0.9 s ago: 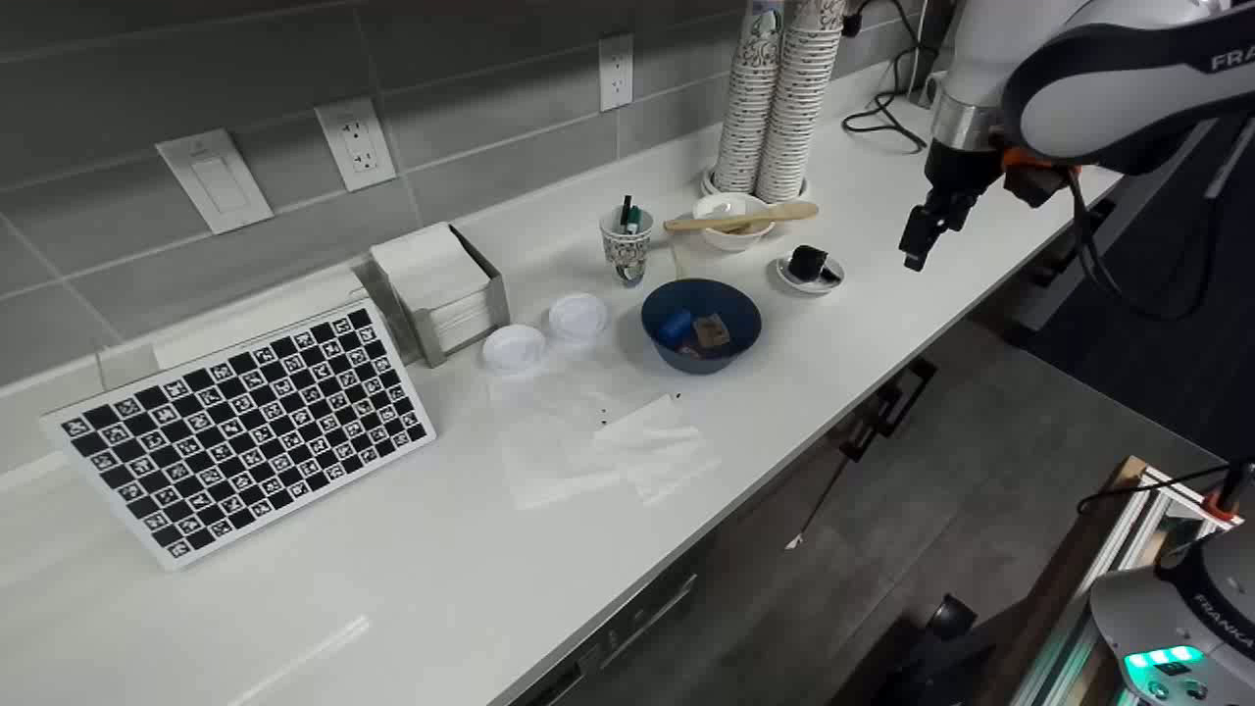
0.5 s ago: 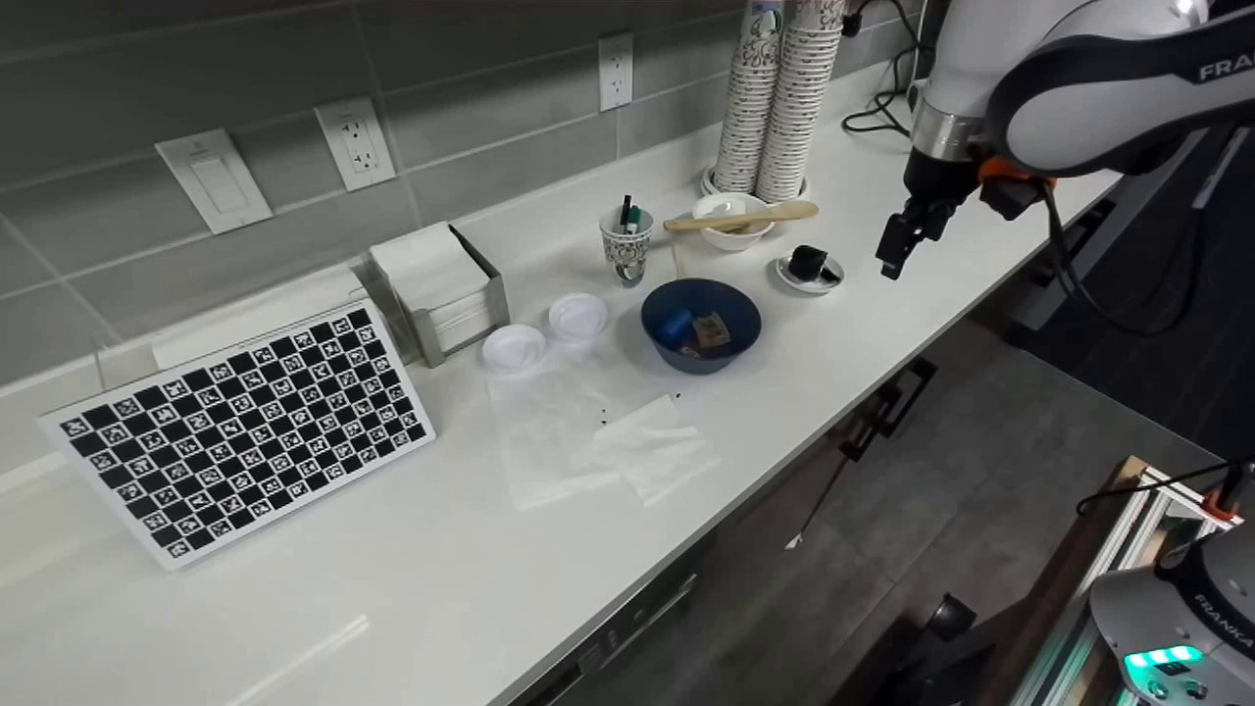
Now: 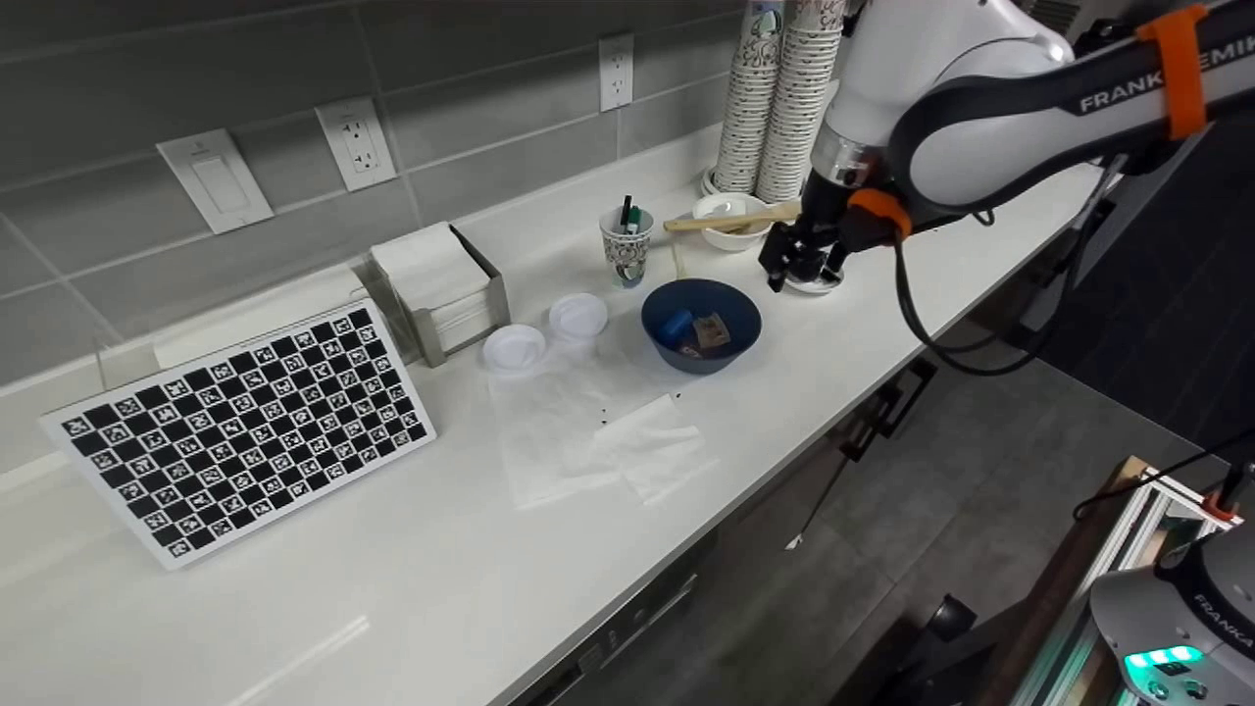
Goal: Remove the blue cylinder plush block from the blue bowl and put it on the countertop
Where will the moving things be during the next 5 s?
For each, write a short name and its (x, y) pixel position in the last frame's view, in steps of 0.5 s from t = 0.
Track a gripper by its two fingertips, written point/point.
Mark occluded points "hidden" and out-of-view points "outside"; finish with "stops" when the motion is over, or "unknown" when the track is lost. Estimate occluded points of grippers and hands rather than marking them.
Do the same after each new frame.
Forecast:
blue cylinder plush block: (675, 328) (675, 328) (675, 328) (675, 328) (675, 328) (676, 327) (679, 326) (679, 319) (677, 290) (708, 224) (771, 198)
gripper: (831, 267)/(778, 285) (801, 277)/(746, 289) (766, 301)/(702, 296) (742, 310)/(680, 295) (705, 323)/(653, 296) (704, 326)/(662, 300) (696, 337)/(667, 320) (693, 335)/(671, 322) (679, 309)/(662, 297) (698, 236)/(683, 221) (782, 215)/(768, 202)

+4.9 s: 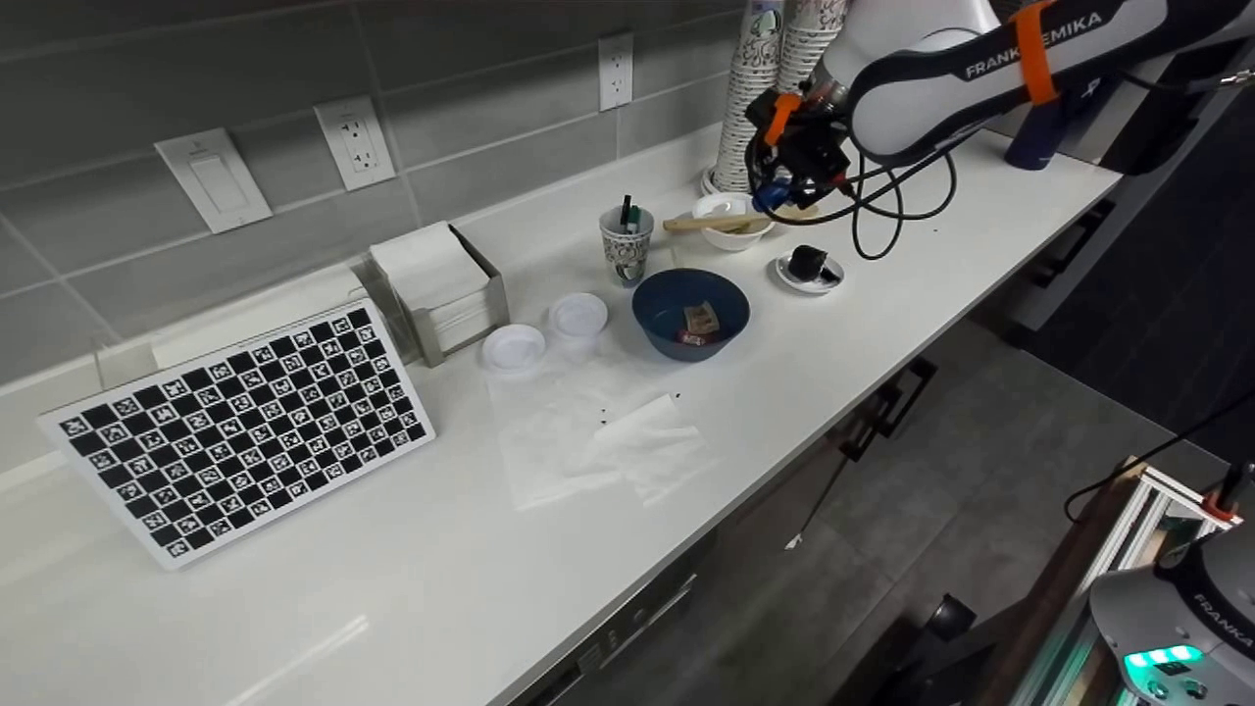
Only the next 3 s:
blue cylinder plush block: (773, 192) (766, 238) (784, 280) (762, 275) (747, 284) stops
gripper: (776, 209)/(762, 195) (768, 251)/(751, 240) (790, 290)/(770, 284) (767, 286)/(749, 278) (757, 287)/(735, 275) (765, 280)/(723, 254) (801, 297)/(753, 279)

